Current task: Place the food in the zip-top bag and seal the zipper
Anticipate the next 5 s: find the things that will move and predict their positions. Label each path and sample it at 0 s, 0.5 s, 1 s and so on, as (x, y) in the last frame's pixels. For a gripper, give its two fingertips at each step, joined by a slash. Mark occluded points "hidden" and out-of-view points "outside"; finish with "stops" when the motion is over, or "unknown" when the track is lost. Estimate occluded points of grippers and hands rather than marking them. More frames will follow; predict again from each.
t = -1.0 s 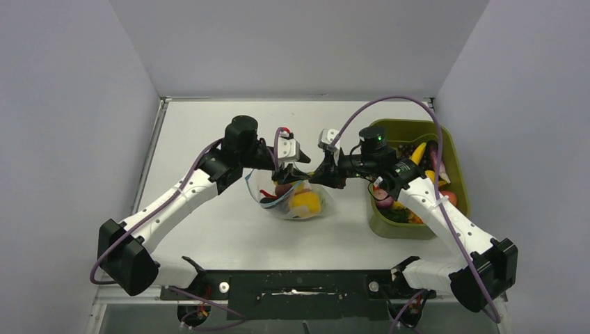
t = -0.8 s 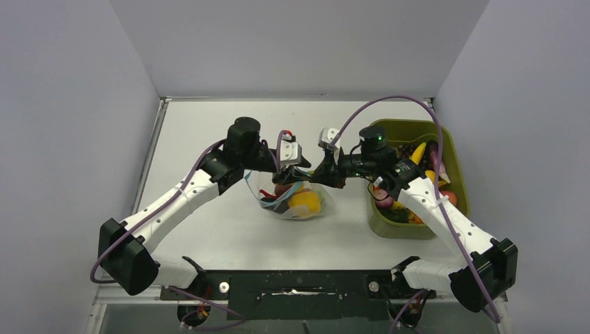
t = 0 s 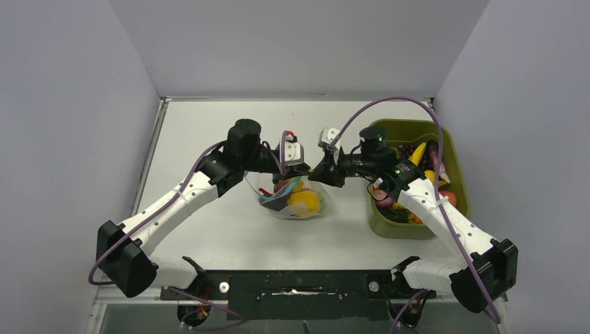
left gripper: (310, 173)/(311, 169) (306, 173)/(307, 170) (300, 179)/(299, 175) (305, 179)/(305, 170) (309, 176)/(311, 171) (309, 179)/(310, 174) (304, 178)/(304, 174) (296, 176)/(296, 171) (295, 175)/(295, 172) (294, 176)/(295, 172) (285, 175)/(285, 172)
right gripper: (308, 179)/(309, 176) (305, 179)/(306, 176) (306, 181)/(307, 177) (307, 181)/(308, 178) (307, 182)/(308, 178) (307, 184)/(308, 182) (311, 184)/(311, 181) (309, 189)/(314, 173) (299, 186)/(303, 171) (308, 179)/(310, 174) (323, 173)/(325, 169)

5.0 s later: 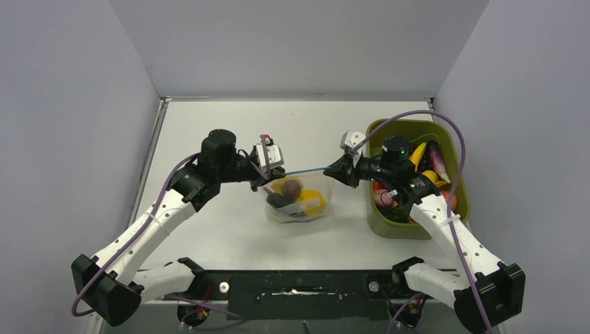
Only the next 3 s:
clear zip-top bag of toy food: (298, 195) (302, 193) (302, 196) (301, 198) (283, 179) (275, 171) (274, 170)
left gripper: (285, 175)/(285, 172) (274, 175)/(274, 173) (267, 180)/(266, 177) (261, 182)/(260, 179) (242, 159)/(242, 156) (235, 157)/(236, 144) (238, 163)/(245, 142)
right gripper: (324, 173)/(325, 169) (331, 170)/(333, 166) (333, 169)/(335, 165) (336, 165)/(338, 162) (351, 170)/(338, 152) (354, 167)/(340, 148) (358, 162)/(348, 144)

